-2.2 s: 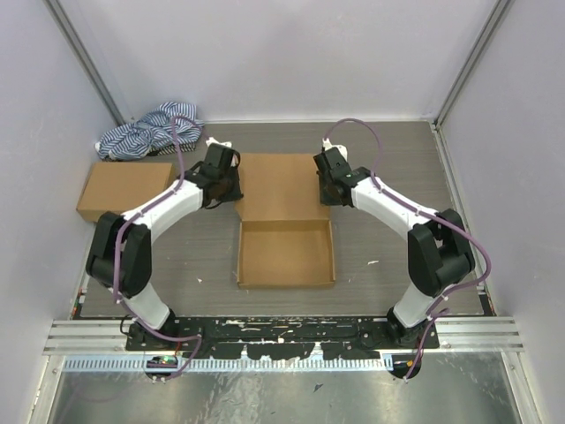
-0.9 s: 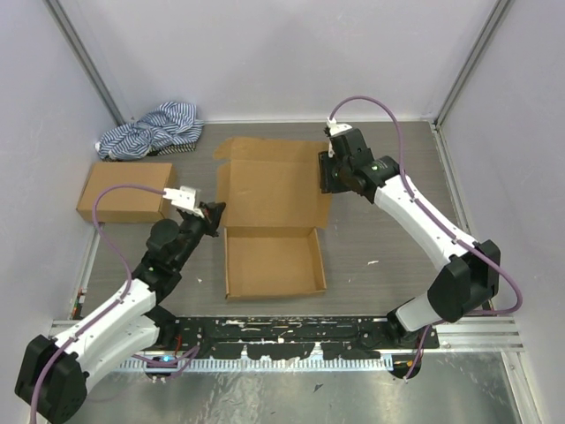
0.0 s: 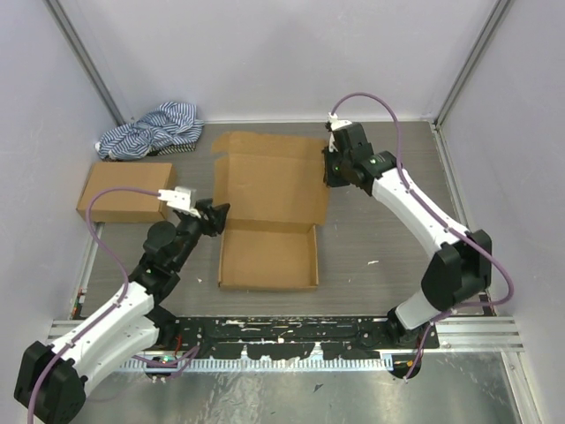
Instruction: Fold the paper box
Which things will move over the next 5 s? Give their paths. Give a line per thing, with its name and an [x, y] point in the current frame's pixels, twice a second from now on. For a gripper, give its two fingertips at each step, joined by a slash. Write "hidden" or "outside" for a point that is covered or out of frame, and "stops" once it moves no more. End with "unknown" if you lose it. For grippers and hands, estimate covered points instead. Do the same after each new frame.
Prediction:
brown cardboard box with hinged lid: [270, 210] [270, 210] [268, 210] [267, 212] [265, 214] [263, 215] [262, 212] [261, 216] [254, 211] [256, 206] [255, 215]
robot's left gripper: [212, 198]/[227, 202] [188, 168]/[214, 169] [194, 164]/[221, 167] [205, 154]/[226, 162] [212, 156]/[229, 165] [217, 153]/[231, 161] [225, 159]/[225, 159] [222, 166]/[222, 166] [207, 168]/[207, 168] [208, 164]/[208, 164] [210, 173]/[214, 173]
robot's right gripper: [326, 179]/[327, 179] [329, 181]/[330, 181] [323, 191]/[324, 191] [323, 195]/[324, 195] [321, 198]/[322, 198] [320, 200]/[320, 199] [318, 194]/[319, 194] [319, 194]/[320, 194] [310, 181]/[311, 180] [309, 168]/[309, 168] [308, 191]/[309, 190]

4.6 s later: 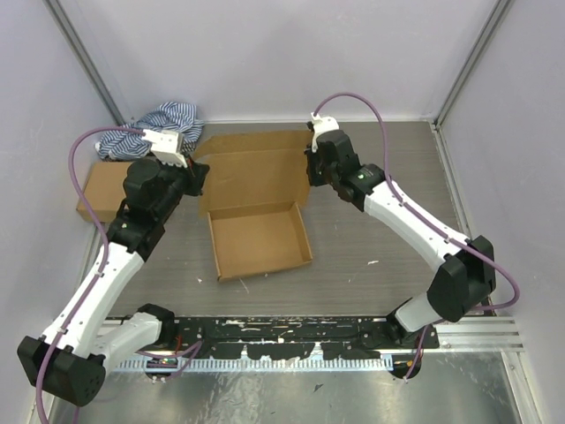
brown cardboard box with hinged lid: [256, 205] [254, 218] [262, 212] [263, 212] [260, 213] [257, 213] [256, 212] [256, 212] [253, 211] [258, 204] [270, 201]
robot's left gripper: [207, 165]/[207, 165] [212, 178]/[217, 178] [195, 186]/[212, 187] [203, 175]/[220, 179] [192, 167]/[211, 172] [201, 174]/[214, 178] [182, 166]/[211, 174] [197, 169]/[217, 176] [206, 172]/[208, 173] [210, 172]/[210, 172] [221, 170]/[221, 170]
robot's right gripper: [308, 171]/[309, 171] [308, 191]/[309, 191] [320, 190]/[321, 190] [318, 189]/[319, 188] [315, 190]/[315, 190] [314, 192]/[315, 191] [315, 190]/[315, 190] [312, 192]/[313, 192] [307, 190]/[308, 190] [310, 179]/[311, 179] [315, 172]/[316, 172]

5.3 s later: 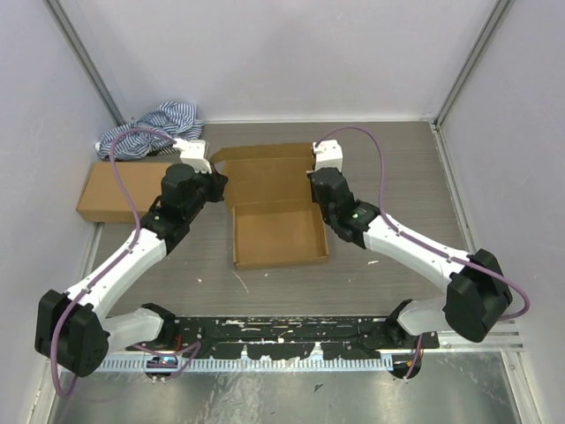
brown cardboard box with hinged lid: [275, 205] [277, 217] [276, 237] [276, 237] [277, 242] [276, 240] [276, 230] [276, 220] stops
robot's left gripper: [226, 177]/[226, 177] [236, 193]/[237, 193] [225, 225]/[232, 225] [221, 255]/[225, 254] [207, 243]/[215, 242] [237, 242]/[246, 243] [243, 228]/[251, 229] [225, 209]/[251, 211] [212, 245]/[239, 246] [217, 242]/[245, 245] [225, 241]/[252, 245]
robot's right gripper: [319, 178]/[320, 178] [325, 195]/[326, 195] [317, 233]/[324, 231] [307, 266]/[322, 258] [302, 248]/[317, 241] [300, 246]/[316, 241] [301, 225]/[317, 223] [296, 216]/[325, 213] [310, 247]/[338, 244] [305, 248]/[333, 245] [301, 251]/[327, 247]

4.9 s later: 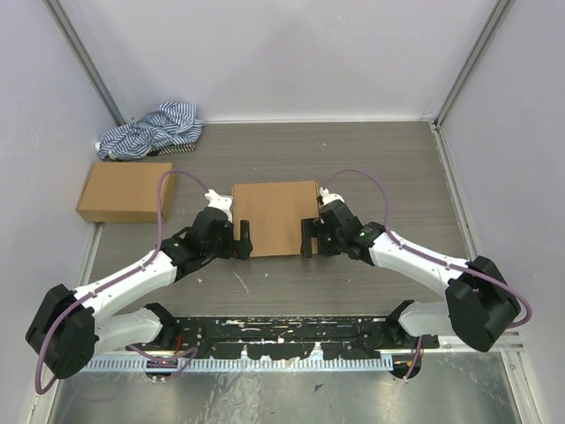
robot's left gripper: [224, 242]/[251, 246] [231, 244]/[257, 248] [232, 248]/[256, 251] [231, 250]/[255, 253] [230, 252]/[255, 255] [217, 244]/[245, 248] [219, 253]/[246, 257] [224, 256]/[249, 260] [226, 255]/[249, 258] [225, 258]/[247, 260] [224, 259]/[246, 260]
robot's right gripper: [302, 250]/[328, 247] [297, 254]/[323, 250] [299, 257]/[322, 252] [300, 255]/[323, 250] [300, 259]/[323, 253] [300, 256]/[326, 250] [295, 253]/[320, 248] stops

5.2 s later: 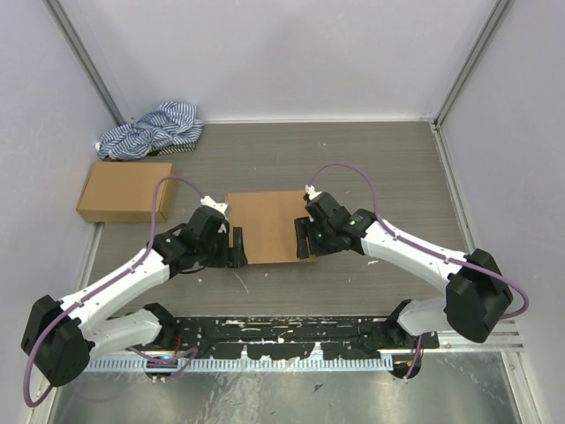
robot's left gripper: [224, 260]/[246, 261] [224, 259]/[247, 260] [225, 260]/[247, 261] [226, 263]/[248, 264] [223, 270]/[243, 271] [229, 266]/[231, 266] [221, 264]/[241, 263] [233, 258]/[253, 258] [239, 257]/[257, 256] [238, 263]/[255, 262] [234, 262]/[251, 261]
robot's right gripper: [298, 255]/[317, 251] [298, 255]/[318, 251] [298, 255]/[318, 252] [299, 259]/[318, 255] [300, 259]/[319, 255] [304, 249]/[324, 244] [299, 225]/[323, 220] [312, 244]/[337, 240] [306, 246]/[329, 242] [307, 249]/[326, 246] [308, 252]/[327, 248]

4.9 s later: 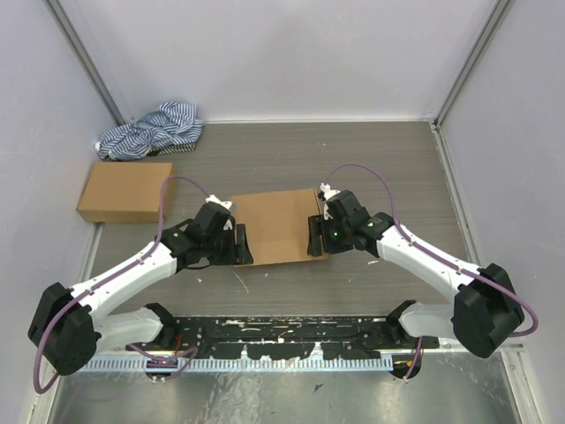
brown cardboard box with hinged lid: [277, 227] [277, 233] [277, 233] [278, 235] [279, 238] [279, 238] [278, 237] [275, 238] stops
robot's left gripper: [234, 261]/[252, 260] [232, 264]/[249, 263] [232, 265]/[252, 263] [236, 268]/[251, 267] [238, 273]/[251, 271] [238, 270]/[250, 267] [237, 267]/[249, 265] [236, 272]/[248, 268] [234, 272]/[247, 269] [228, 278]/[243, 276] [228, 277]/[243, 275]
robot's right gripper: [308, 252]/[327, 248] [306, 256]/[324, 253] [311, 262]/[333, 259] [311, 263]/[326, 262] [313, 268]/[328, 266] stops

